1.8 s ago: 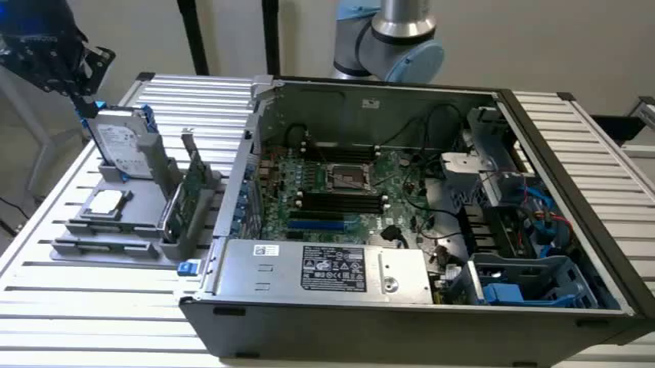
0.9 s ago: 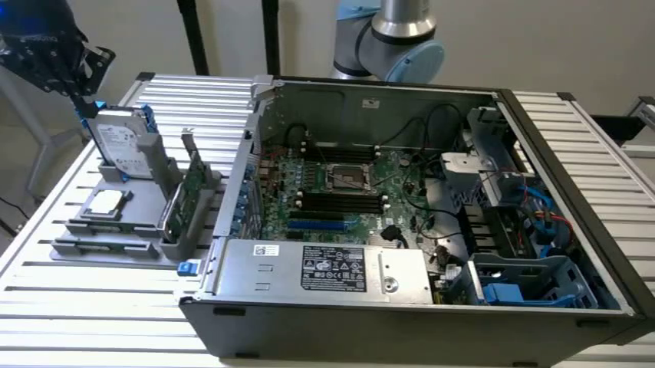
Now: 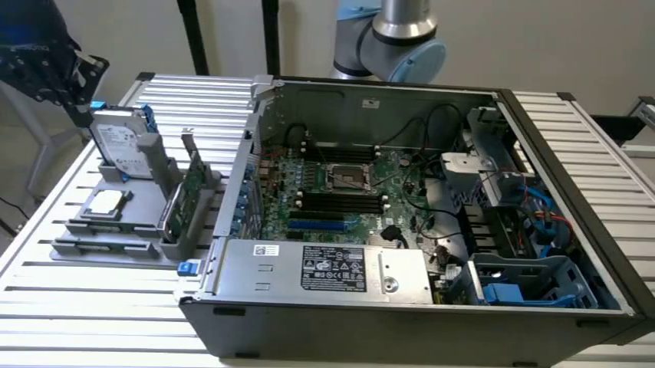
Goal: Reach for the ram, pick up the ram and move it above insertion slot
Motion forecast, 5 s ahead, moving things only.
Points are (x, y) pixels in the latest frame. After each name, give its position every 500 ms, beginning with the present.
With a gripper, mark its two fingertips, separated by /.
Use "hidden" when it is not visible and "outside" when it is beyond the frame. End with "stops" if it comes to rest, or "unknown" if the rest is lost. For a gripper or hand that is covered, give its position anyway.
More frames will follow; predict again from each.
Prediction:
gripper: (88, 121)/(88, 121) (81, 133)/(80, 133) (73, 145)/(73, 145) (69, 157)/(68, 157) (74, 163)/(74, 163) (75, 167)/(75, 167) (75, 169)/(75, 169) stops

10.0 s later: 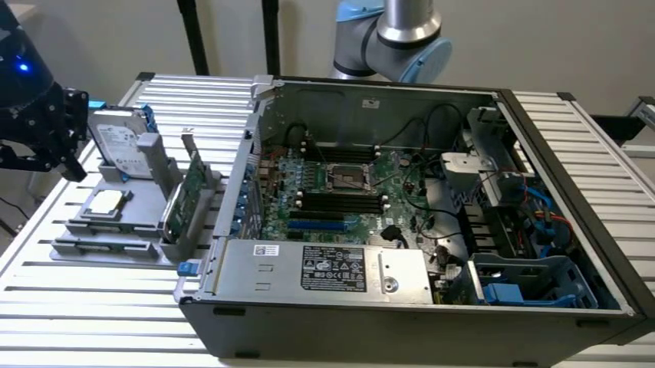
gripper: (79, 178)/(78, 179) (80, 179)/(79, 179) (80, 179)/(80, 179) (80, 179)/(79, 180) (83, 176)/(75, 188) (84, 181)/(73, 197) (83, 188)/(73, 205) (84, 195)/(74, 212) (86, 201)/(76, 218) (89, 206)/(79, 223) (92, 210)/(82, 227)

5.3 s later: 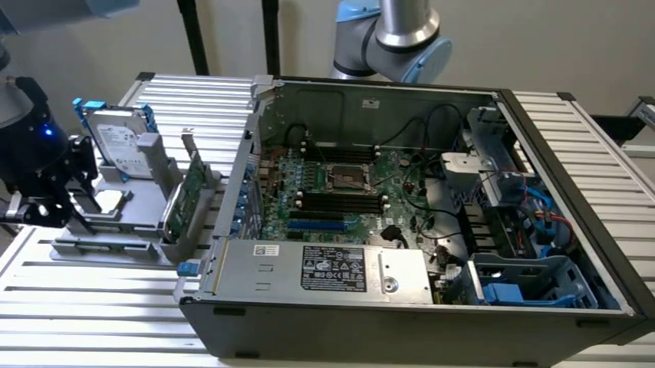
gripper: (93, 213)/(84, 230) (96, 217)/(87, 234) (99, 221)/(90, 238) (101, 225)/(93, 241) (104, 229)/(95, 245) (106, 232)/(98, 249) (109, 236)/(101, 252) (112, 239)/(104, 255) stops

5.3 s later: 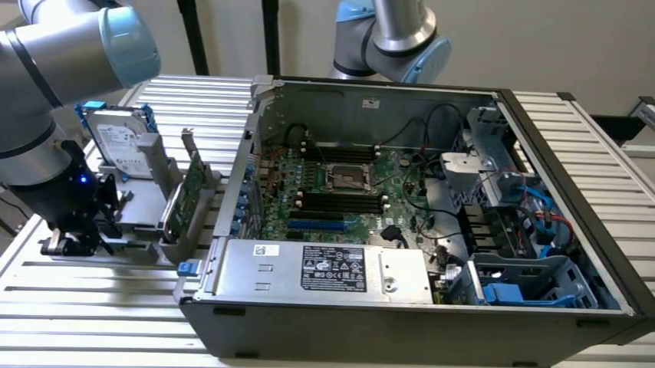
green RAM stick: (102, 245) (102, 245) (102, 245) (102, 245) (102, 245) (103, 245) (102, 243) (98, 240) (94, 236) (89, 227) (87, 216)
gripper: (114, 240)/(106, 255) (112, 244)/(108, 252) (111, 247)/(110, 249) (111, 247)/(110, 249) (111, 247)/(110, 249) (110, 246)/(109, 249) (110, 246)/(109, 249) (109, 245)/(108, 247) (104, 237)/(103, 240) (99, 228)/(98, 231) (99, 219)/(98, 221)

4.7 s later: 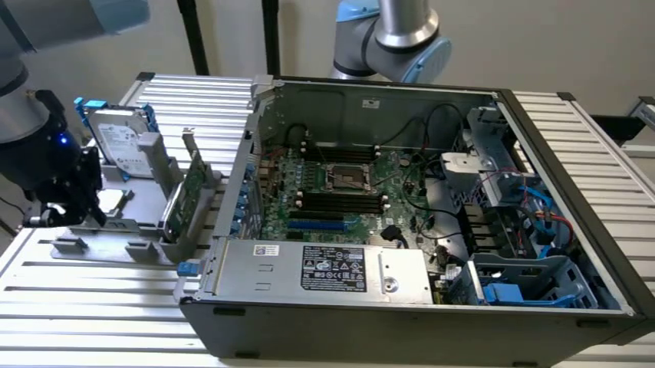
green RAM stick: (87, 223) (87, 212) (88, 201) (89, 189) (99, 177) (109, 166) (120, 154) (134, 142) (151, 137) (168, 133) (186, 130)
gripper: (98, 225)/(97, 227) (99, 214)/(98, 217) (100, 203)/(99, 205) (102, 191)/(101, 193) (107, 177)/(106, 180) (117, 165)/(116, 168) (133, 154)/(132, 156) (150, 143)/(149, 146) (167, 137)/(167, 139) (185, 133)/(185, 135) (203, 130)/(202, 133)

